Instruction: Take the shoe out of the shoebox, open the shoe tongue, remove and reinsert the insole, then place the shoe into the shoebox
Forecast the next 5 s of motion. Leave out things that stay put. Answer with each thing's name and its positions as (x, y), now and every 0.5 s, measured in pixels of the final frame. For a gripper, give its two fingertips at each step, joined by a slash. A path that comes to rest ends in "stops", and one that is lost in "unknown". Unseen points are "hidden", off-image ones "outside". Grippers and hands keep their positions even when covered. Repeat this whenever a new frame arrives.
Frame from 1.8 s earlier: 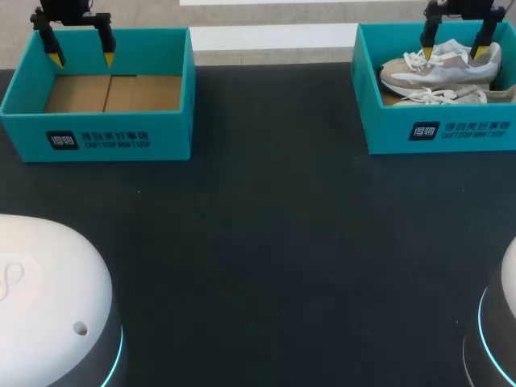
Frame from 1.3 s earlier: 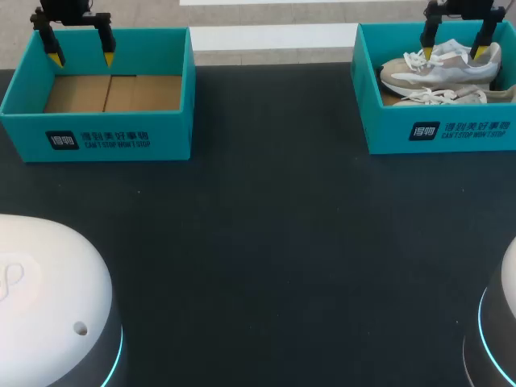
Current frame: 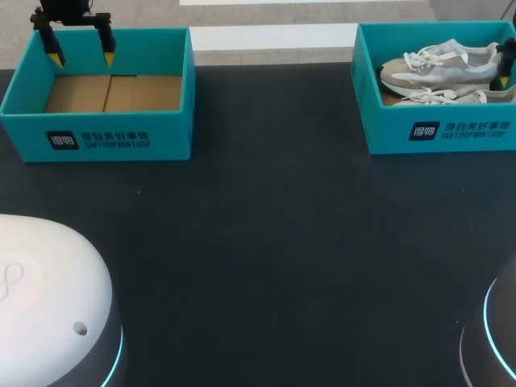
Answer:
white sneaker: (456, 107) (456, 107) (457, 104) (457, 101) (460, 73) (453, 45) (446, 38) (399, 84) (341, 143) (284, 201) (273, 225)
blue and black insole: hidden hidden hidden hidden hidden hidden hidden hidden hidden (285, 202) (274, 225)
robot's right gripper: (503, 87)/outside (512, 96)/outside (509, 109)/outside (514, 104)/outside outside outside outside (467, 62)/(471, 62) (404, 131)/(409, 131) (362, 186)/(366, 186) (340, 220)/(344, 220)

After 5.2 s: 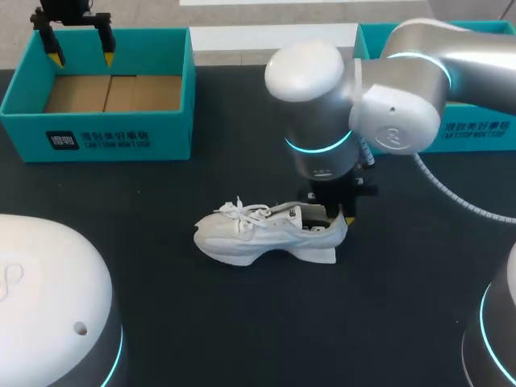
robot's right gripper: (342, 225)/(345, 225) (328, 205)/(361, 200) (353, 194)/(393, 170) (368, 200)/(390, 165) (395, 214)/(395, 176) (409, 218)/(397, 180) (405, 201)/(396, 162) (424, 222)/(417, 185) (426, 222)/(418, 186) (414, 231)/(411, 194) (399, 244)/(398, 207)

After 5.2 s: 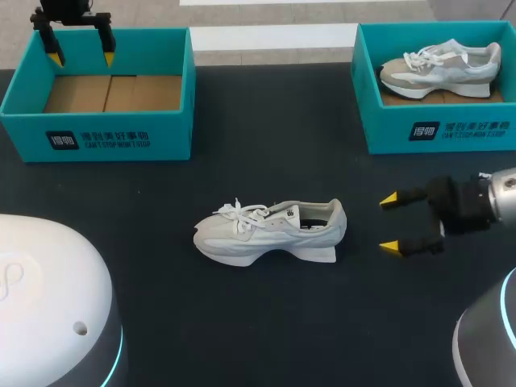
robot's left gripper: (66, 67)/(108, 66) (66, 67)/(108, 66) (66, 67)/(108, 66) (66, 67)/(108, 66) (66, 67)/(108, 66) (103, 92)/(146, 86) (147, 141)/(194, 136) (154, 145)/(201, 141) (202, 196)/(249, 197) (229, 212)/(274, 213) (241, 208)/(287, 209)
robot's right gripper: (384, 248)/(384, 211) (356, 251)/(357, 216) (331, 252)/(333, 217) (316, 255)/(316, 224) stops

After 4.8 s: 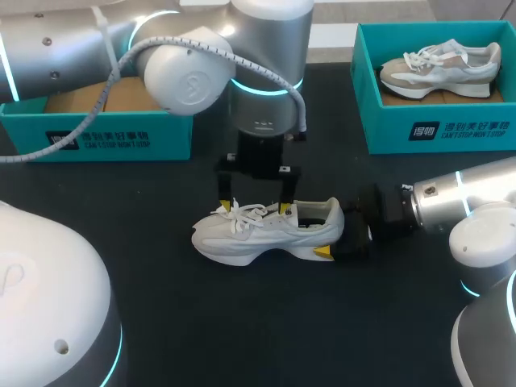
robot's left gripper: (232, 211)/(277, 212) (258, 205)/(303, 207) (266, 214)/(309, 217) (257, 222)/(298, 226) (243, 217)/(283, 221) (251, 215)/(262, 215) (233, 208)/(235, 208) (206, 219)/(209, 219) (186, 232)/(219, 225) (196, 202)/(240, 202) (232, 166)/(272, 182)

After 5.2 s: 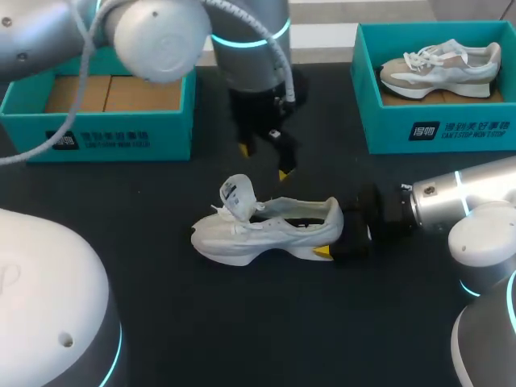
robot's left gripper: (251, 158)/(283, 178) (287, 164)/(290, 170) (286, 177)/(285, 177) (293, 207)/(293, 208) (298, 215)/(298, 216) (291, 230)/(291, 231) (288, 240)/(287, 241) (290, 235)/(287, 244) (290, 237)/(288, 248) (286, 236)/(286, 237) (281, 226)/(281, 227)

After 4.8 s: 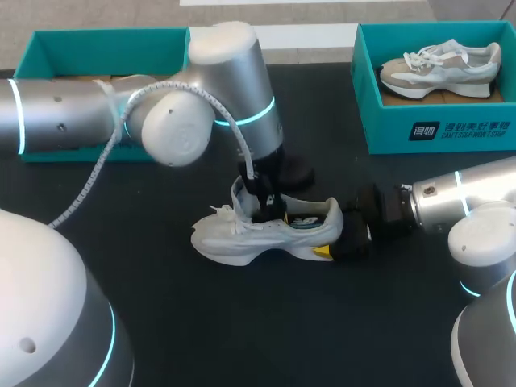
blue and black insole: (268, 228) (265, 222) (274, 213) (289, 206) (294, 204) (295, 205) (296, 202) (301, 174) (307, 147) (294, 120) (293, 119)
robot's left gripper: (282, 229)/(282, 230) (274, 219)/(274, 220) (283, 205)/(283, 206) (306, 195)/(306, 196) (311, 191)/(308, 205) (308, 192)/(307, 209) (316, 201)/(316, 212) (321, 191)/(321, 194) (326, 142)/(326, 144) (305, 106)/(305, 107) (303, 108)/(303, 109)

